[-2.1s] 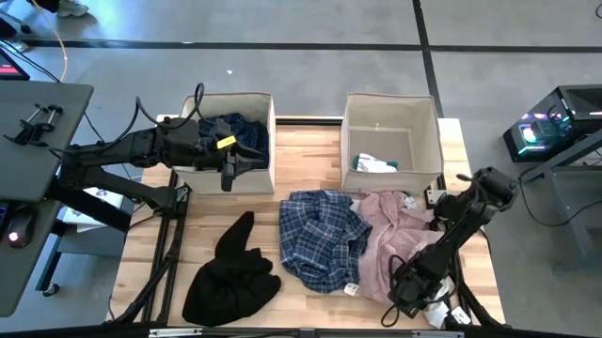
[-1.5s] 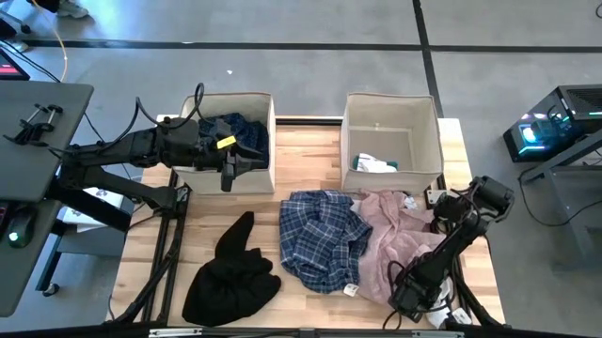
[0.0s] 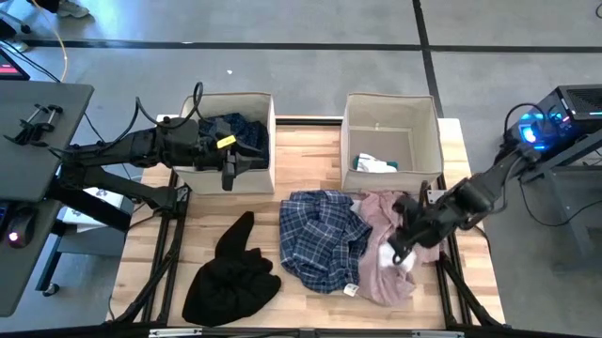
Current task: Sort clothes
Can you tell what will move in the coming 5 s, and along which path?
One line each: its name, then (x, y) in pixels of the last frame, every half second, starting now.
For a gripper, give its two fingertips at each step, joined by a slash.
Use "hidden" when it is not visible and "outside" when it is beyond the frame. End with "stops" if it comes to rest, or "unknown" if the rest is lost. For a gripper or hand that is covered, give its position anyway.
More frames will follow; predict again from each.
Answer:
white sock: (396, 257) (371, 179) (375, 161) (384, 158) hidden (388, 165) stops
robot's right gripper: (390, 241)/(390, 241) (377, 168)/(377, 168) (386, 131)/(386, 131) (393, 150)/(393, 150) (387, 159)/(388, 159) (383, 149)/(393, 147) (379, 133)/(390, 129) (368, 167)/(374, 159) (376, 208)/(381, 201) (387, 229)/(396, 220) (392, 238)/(403, 224)

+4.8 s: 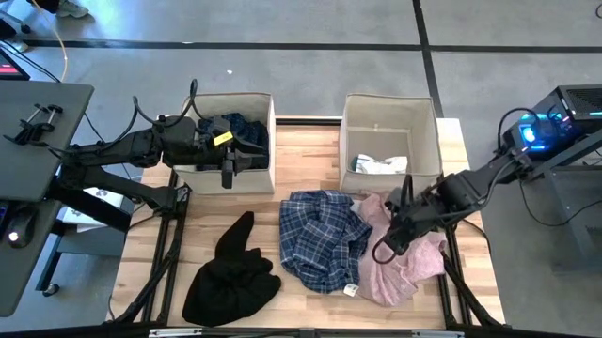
pink shirt: (398, 248) (398, 248) (398, 248) (397, 249) (396, 249) (388, 252) (367, 256) (354, 238) (348, 188) (362, 143) (407, 103)
blue plaid shorts: (322, 239) (322, 239) (322, 239) (321, 239) (321, 239) (315, 238) (303, 235) stops
striped sock: hidden hidden (409, 205) (410, 206) (410, 208) (409, 213) (404, 227) (401, 232) stops
white sock: (357, 217) (357, 217) (357, 217) (357, 217) (357, 218) (354, 220) (347, 223) (346, 228) (349, 235) stops
robot's right gripper: (391, 237)/(402, 225) (388, 239)/(397, 223) (384, 246)/(393, 232) (393, 249)/(405, 239) (394, 252)/(398, 249) (386, 258)/(387, 257) (365, 260)/(365, 260) (345, 247)/(345, 247) (349, 198)/(349, 198) (402, 107)/(402, 107) (434, 73)/(435, 73)

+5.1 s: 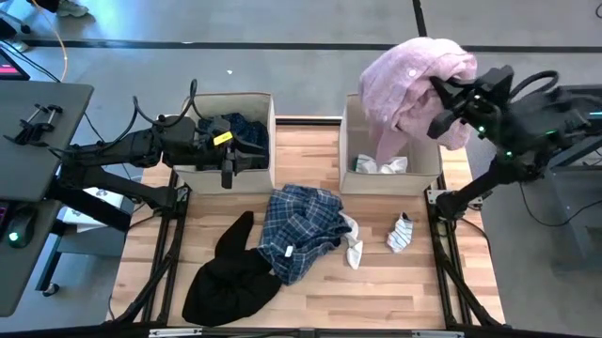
pink shirt: (416, 95) (404, 120) (393, 142) (385, 149) stops
robot's right gripper: (433, 77)/(433, 77) (419, 92)/(419, 91) (389, 128)/(389, 128) (380, 143)/(380, 143) (380, 164)/(380, 164) (377, 167)/(384, 165) (379, 150)/(390, 146) (367, 142)/(377, 136) (372, 172)/(375, 162) (384, 203)/(386, 193) (405, 199)/(406, 190)

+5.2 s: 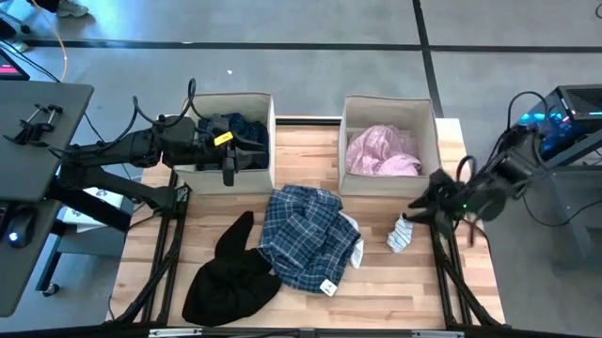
striped sock: (400, 233) (400, 233) (399, 234) (390, 234) (365, 229) (347, 207) (369, 150) (383, 127) (383, 144) (384, 154) (384, 155)
robot's right gripper: (407, 219)/(408, 208) (407, 250)/(410, 236) (402, 245)/(407, 233) (392, 240)/(395, 237) (362, 233)/(362, 233) (349, 210)/(349, 210) (357, 146)/(357, 146) (385, 131)/(385, 131) (391, 161)/(394, 160) (388, 144)/(398, 142) (362, 166)/(370, 161)

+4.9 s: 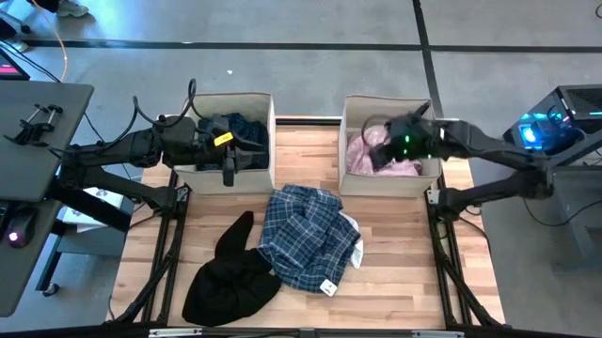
blue plaid shorts: (307, 238) (307, 238) (307, 238) (309, 242) (316, 254) (324, 266) stops
white sock: (351, 239) (351, 239) (351, 239) (352, 246) (359, 258) (359, 221) (372, 143) (401, 128) (390, 145) (386, 154) (383, 155)
robot's right gripper: (369, 154)/(378, 151) (361, 235)/(364, 226) (362, 257)/(365, 247) (360, 258)/(361, 256) (372, 278)/(372, 278) (367, 226)/(367, 226) (394, 120)/(394, 120) (406, 118)/(406, 118) (388, 136)/(389, 135) (380, 162)/(388, 160) (380, 145)/(390, 144)

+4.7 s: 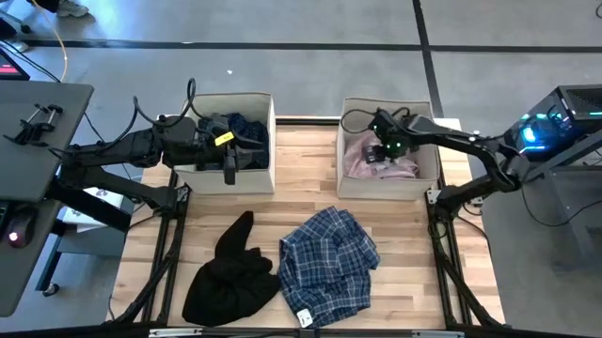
blue plaid shorts: (326, 268) (326, 268) (326, 268) (326, 268) (326, 268) (327, 257) (328, 230) (325, 197) (305, 143) (280, 90) (230, 80)
robot's left gripper: (264, 146)/(266, 152) (264, 146)/(266, 152) (269, 158)/(270, 166) (305, 203)/(304, 212) (303, 216)/(308, 229) (307, 229)/(309, 242) (305, 228)/(306, 228) (309, 190)/(309, 191) (295, 141)/(295, 141) (250, 76)/(250, 76) (215, 70)/(215, 70)
robot's right gripper: (378, 159)/(387, 157) (385, 141)/(394, 139) (377, 169)/(384, 163) (372, 187)/(376, 177) (384, 180)/(387, 170) (384, 178)/(387, 168) (387, 159)/(393, 152) (384, 153)/(391, 147) (379, 149)/(387, 143) stops

